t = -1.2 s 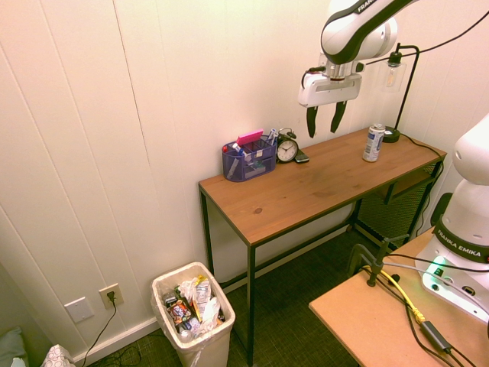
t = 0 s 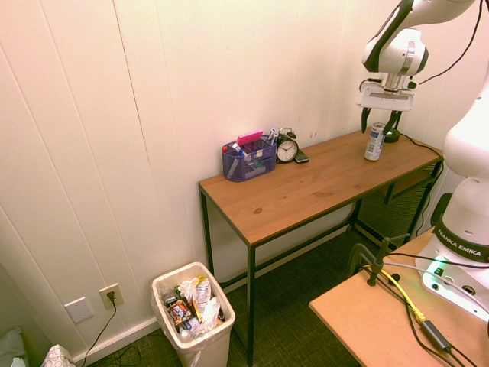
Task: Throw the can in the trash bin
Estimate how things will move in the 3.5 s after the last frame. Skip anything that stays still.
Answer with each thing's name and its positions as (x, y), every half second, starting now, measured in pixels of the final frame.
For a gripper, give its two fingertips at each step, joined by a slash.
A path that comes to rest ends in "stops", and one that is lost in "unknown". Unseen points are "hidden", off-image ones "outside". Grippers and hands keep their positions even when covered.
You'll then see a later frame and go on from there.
white and blue can: (375, 141) (376, 142) (375, 142) (367, 136) (339, 125) (276, 137) (228, 157) (202, 189)
robot gripper: (363, 133)/(384, 135) (371, 133)/(391, 136) (370, 135)/(388, 138) (362, 129)/(378, 129) (333, 120)/(349, 118) (269, 131)/(286, 127) (220, 151)/(237, 145) (193, 185)/(210, 178)

